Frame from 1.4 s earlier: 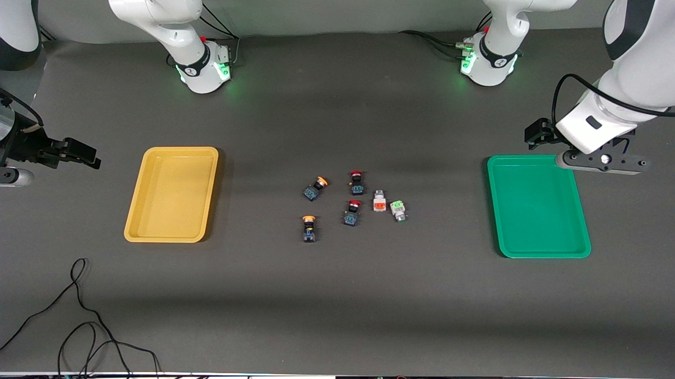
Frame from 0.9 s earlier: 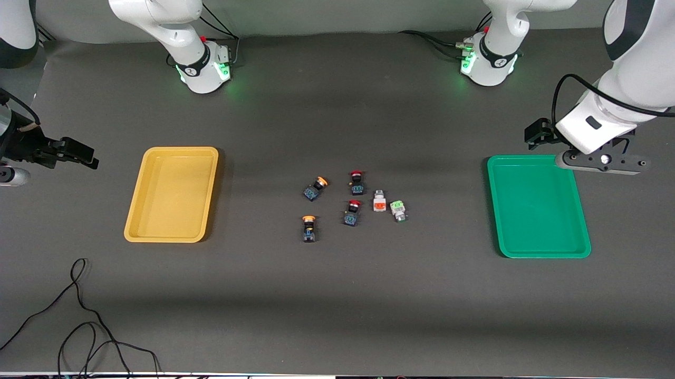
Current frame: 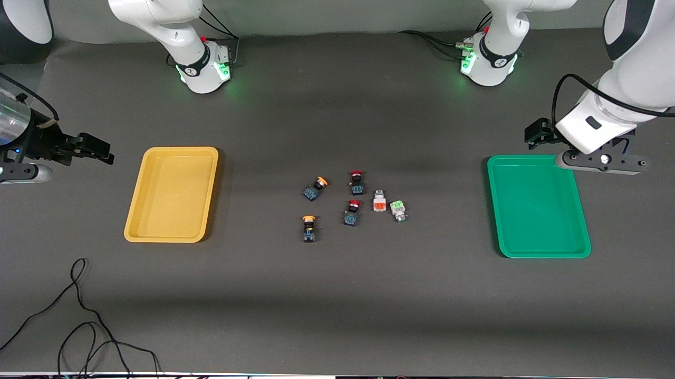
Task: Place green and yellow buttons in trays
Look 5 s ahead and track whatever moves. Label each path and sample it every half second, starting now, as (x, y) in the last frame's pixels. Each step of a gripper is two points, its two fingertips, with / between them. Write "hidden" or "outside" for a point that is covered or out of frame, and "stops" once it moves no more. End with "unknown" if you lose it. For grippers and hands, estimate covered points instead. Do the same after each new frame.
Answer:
yellow-capped black button: (315, 188) (315, 188) (315, 188) (315, 188) (315, 188) (316, 188) (317, 188) (317, 188) (314, 180) (265, 179) (190, 186)
robot's left gripper: (532, 146)/(576, 150) (532, 146)/(577, 149) (532, 146)/(577, 150) (532, 146)/(576, 150) (541, 147)/(585, 153) (519, 157)/(559, 163) (445, 188)/(478, 191) (393, 208)/(421, 207) (391, 210)/(417, 206) (391, 212)/(417, 208) (395, 213)/(407, 211)
robot's right gripper: (73, 162)/(111, 161) (140, 152)/(179, 153) (255, 140)/(291, 147) (288, 159)/(321, 166) (293, 181)/(321, 188) (295, 187)/(319, 196) (296, 188)/(319, 199) (303, 192)/(313, 197) (302, 187)/(313, 192) (243, 184)/(257, 186) (132, 197)/(147, 195)

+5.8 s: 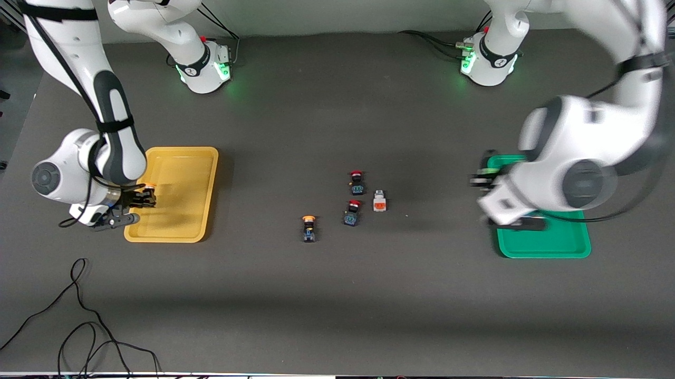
yellow-capped black button: (309, 228) (309, 228) (309, 228) (309, 228) (309, 228) (309, 228) (309, 228) (311, 224) (288, 214) (231, 207) (161, 203)
robot's left gripper: (481, 181)/(497, 182) (545, 197)/(560, 201) (548, 206)/(561, 210) (538, 205)/(552, 209) (545, 189)/(578, 196) (461, 183)/(496, 184) (382, 201)/(412, 197) (370, 206)/(397, 202) (367, 205)/(394, 201) (372, 205)/(387, 203) (388, 198)/(401, 197)
robot's right gripper: (141, 205)/(152, 202) (134, 210)/(157, 204) (106, 215)/(137, 207) (197, 215)/(230, 214) (277, 225)/(308, 231) (289, 238)/(317, 244) (297, 235)/(318, 238) (301, 236)/(310, 237) (293, 219)/(303, 219) (203, 226)/(215, 224) (148, 213)/(158, 210)

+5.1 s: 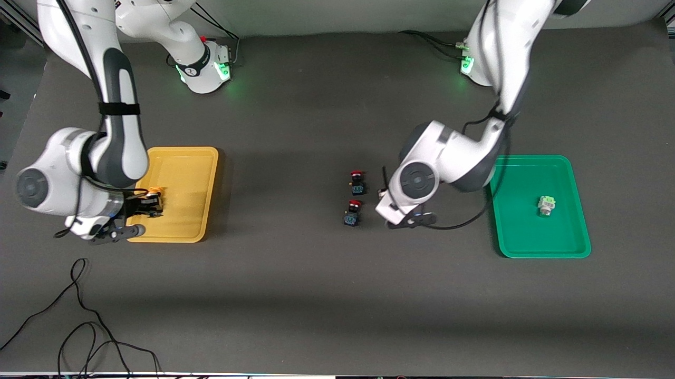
yellow-capped black button: (152, 202) (169, 200) (187, 198) stops
robot's left gripper: (394, 194)/(407, 193) (474, 174)/(489, 174) (509, 191)/(523, 194) (516, 202)/(529, 206) (502, 202)/(514, 206) (506, 202)/(517, 205) (506, 200)/(533, 207) (558, 162)/(596, 172) (578, 143)/(622, 153) (561, 146)/(606, 157) (558, 140)/(603, 150)
robot's right gripper: (150, 211)/(160, 209) (177, 201)/(186, 199) (180, 205)/(193, 203) (146, 209)/(175, 205) (111, 198)/(147, 192) (79, 182)/(118, 177) (69, 171)/(108, 168) (55, 161)/(93, 158) stops

